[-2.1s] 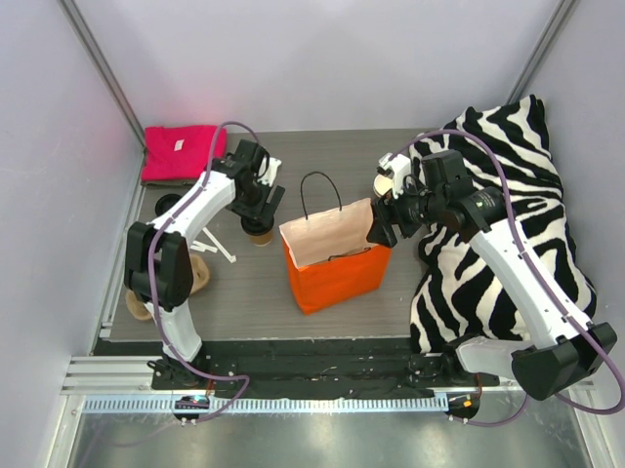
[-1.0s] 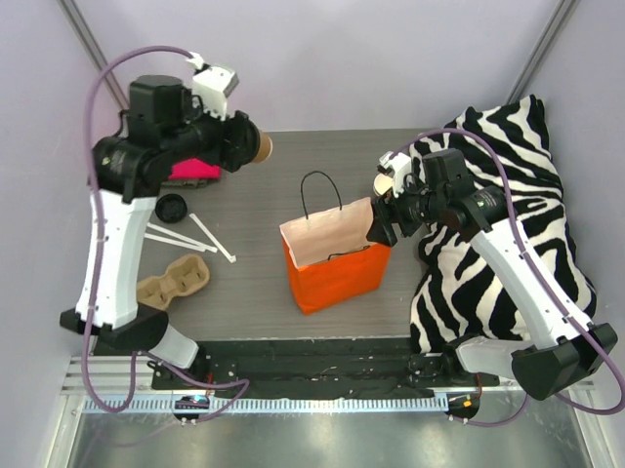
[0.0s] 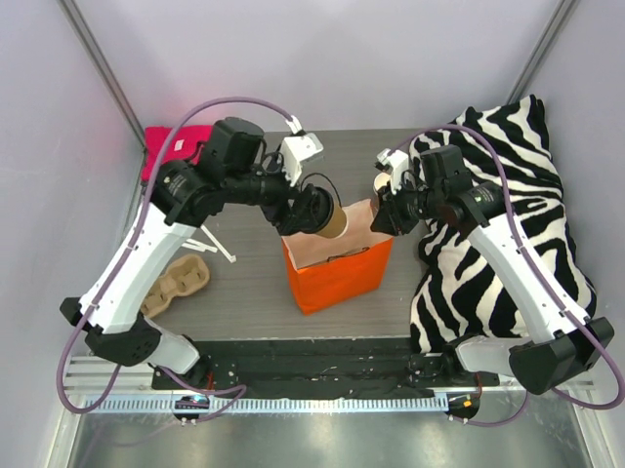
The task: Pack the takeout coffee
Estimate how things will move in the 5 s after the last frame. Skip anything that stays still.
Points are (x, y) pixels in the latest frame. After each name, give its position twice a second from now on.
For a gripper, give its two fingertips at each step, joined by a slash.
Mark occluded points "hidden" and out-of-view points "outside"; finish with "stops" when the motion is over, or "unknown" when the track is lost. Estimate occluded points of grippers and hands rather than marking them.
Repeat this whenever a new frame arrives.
orange paper bag: (336, 255) (330, 268) (334, 272) (335, 275) (333, 279) (333, 280) (335, 277) (328, 262) (323, 276) (322, 278) (325, 281)
brown coffee cup with black lid: (323, 214) hidden hidden hidden hidden hidden hidden hidden hidden (311, 264) (319, 267)
robot's left gripper: (303, 199)/(318, 225) (318, 231)/(328, 260) (318, 247)/(324, 277) (322, 249)/(326, 279) (326, 252)/(329, 282) (326, 253)/(328, 283) (324, 252)/(327, 282) (310, 257)/(312, 287) (303, 256)/(307, 284) (304, 259)/(308, 286) (309, 258)/(313, 286)
robot's right gripper: (372, 227)/(374, 225) (370, 232)/(371, 231) (363, 243)/(378, 225) (356, 230)/(369, 205) (347, 228)/(354, 201) (336, 234)/(339, 205) (329, 223)/(329, 223) (340, 215)/(340, 215) (339, 237)/(339, 237) stops

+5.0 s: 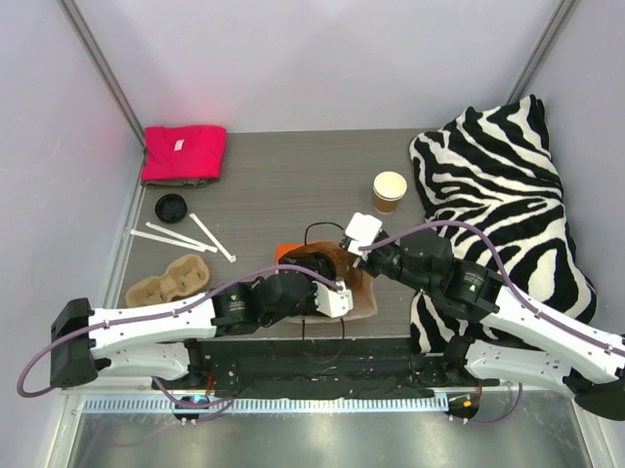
orange paper bag: (325, 282) (326, 285) (327, 286) (327, 286) (327, 285) (326, 285) (324, 279) (324, 263) (328, 253) stops
robot's left gripper: (312, 259)/(316, 287) (322, 261)/(324, 288) (328, 264)/(329, 290) (331, 265)/(332, 292) (332, 262)/(333, 289) (332, 264)/(330, 291) (334, 261)/(332, 288) (334, 253)/(331, 280) (341, 250)/(337, 276) (339, 250)/(335, 276) (339, 250)/(335, 283)
robot's right gripper: (342, 241)/(342, 240) (341, 242)/(341, 242) (340, 243)/(340, 243) (338, 247)/(338, 247) (337, 249)/(337, 248) (336, 251)/(336, 250) (333, 242)/(333, 242) (332, 229)/(332, 229) (335, 221)/(335, 221) (338, 221)/(338, 221) (339, 225)/(339, 225)

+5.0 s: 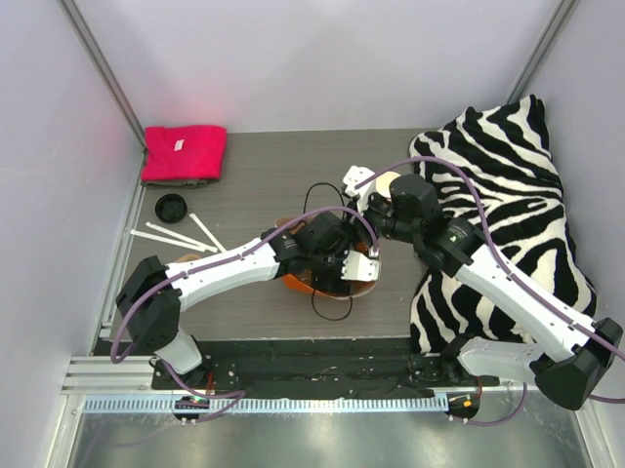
robot's left gripper: (339, 250)/(335, 283) (336, 253)/(332, 289) (335, 255)/(332, 287) (336, 255)/(333, 282) (336, 252)/(333, 284) (330, 252)/(326, 287) (329, 252)/(323, 288) (327, 247)/(323, 283) (326, 243)/(325, 278) (320, 235)/(322, 267) (323, 224)/(327, 251)

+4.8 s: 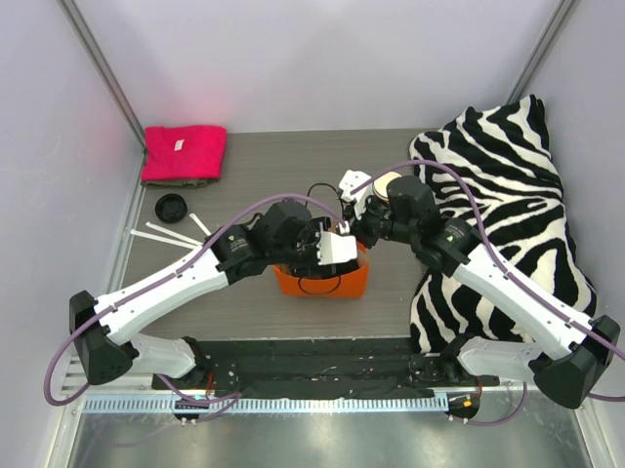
orange paper bag: (321, 259) (323, 255) (317, 243) (304, 224) (297, 214) stops
white wrapped straw: (212, 238) (212, 238) (212, 238) (212, 238) (212, 238) (212, 238) (212, 238) (212, 238) (213, 237) (217, 210) (214, 175)
robot's left gripper: (319, 237)/(321, 263) (321, 225)/(324, 244) (270, 167)/(270, 167) (223, 170)/(223, 170) (183, 206)/(214, 196) (190, 223)/(218, 207) (199, 226)/(219, 216) (201, 234)/(213, 228) (206, 230)/(210, 228) (216, 216)/(216, 216) (211, 164)/(211, 164)
robot's right gripper: (340, 225)/(340, 225) (341, 223)/(341, 223) (336, 208)/(336, 208) (322, 187)/(323, 187) (318, 183)/(326, 179) (310, 182)/(334, 166) (323, 172)/(353, 148) (351, 175)/(383, 154) (357, 178)/(390, 158) (359, 173)/(392, 152) (358, 154)/(390, 128)

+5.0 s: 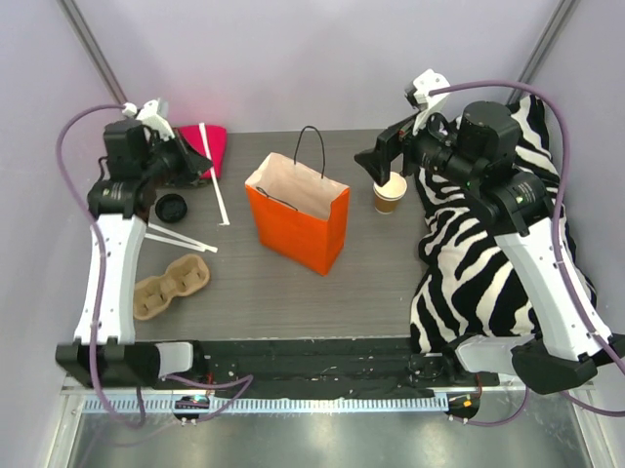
white wrapped straw: (214, 175) (250, 172) (256, 164) (255, 167) (269, 159) (283, 155) (289, 170) (294, 185) (293, 195) (281, 192) (281, 192)
robot's left gripper: (211, 162)/(211, 162) (246, 158)/(247, 158) (253, 151)/(253, 151) (252, 153)/(252, 153) (249, 153)/(255, 160) (203, 157)/(230, 157) (196, 166)/(218, 154) (194, 179)/(214, 163) (196, 181)/(215, 163) (192, 182)/(215, 167) (190, 180)/(215, 169)
robot's right gripper: (357, 155)/(389, 128) (318, 139)/(333, 113) (252, 153)/(263, 134) (237, 135)/(244, 126) (239, 130)/(240, 130) (270, 117)/(270, 117) (277, 133)/(277, 133) (276, 164)/(276, 164) (276, 179)/(283, 171) (281, 158)/(299, 140) (290, 145)/(302, 133)

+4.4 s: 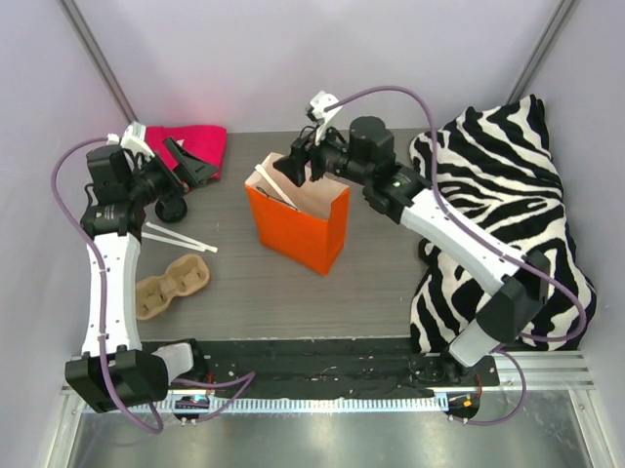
white wrapped straw: (281, 192) (281, 192) (281, 192) (281, 192) (286, 190) (292, 190) (293, 201) hidden hidden hidden hidden
robot's left gripper: (194, 184)/(215, 167) (190, 179)/(215, 167) (192, 184)/(217, 173) (193, 187)/(218, 175) (194, 188)/(218, 176) (195, 187)/(218, 174) (195, 187)/(219, 174) (195, 188)/(219, 175) (190, 181)/(216, 169) (220, 195)/(252, 198) (213, 238)/(245, 242)
robot's right gripper: (276, 163)/(292, 146) (297, 138)/(310, 126) (272, 179)/(282, 167) (265, 184)/(275, 170) (269, 180)/(269, 180) (275, 165)/(275, 165) (280, 189)/(280, 189) (278, 200)/(288, 189) (279, 159)/(305, 132) (387, 158)/(422, 146) (399, 231)/(430, 225)

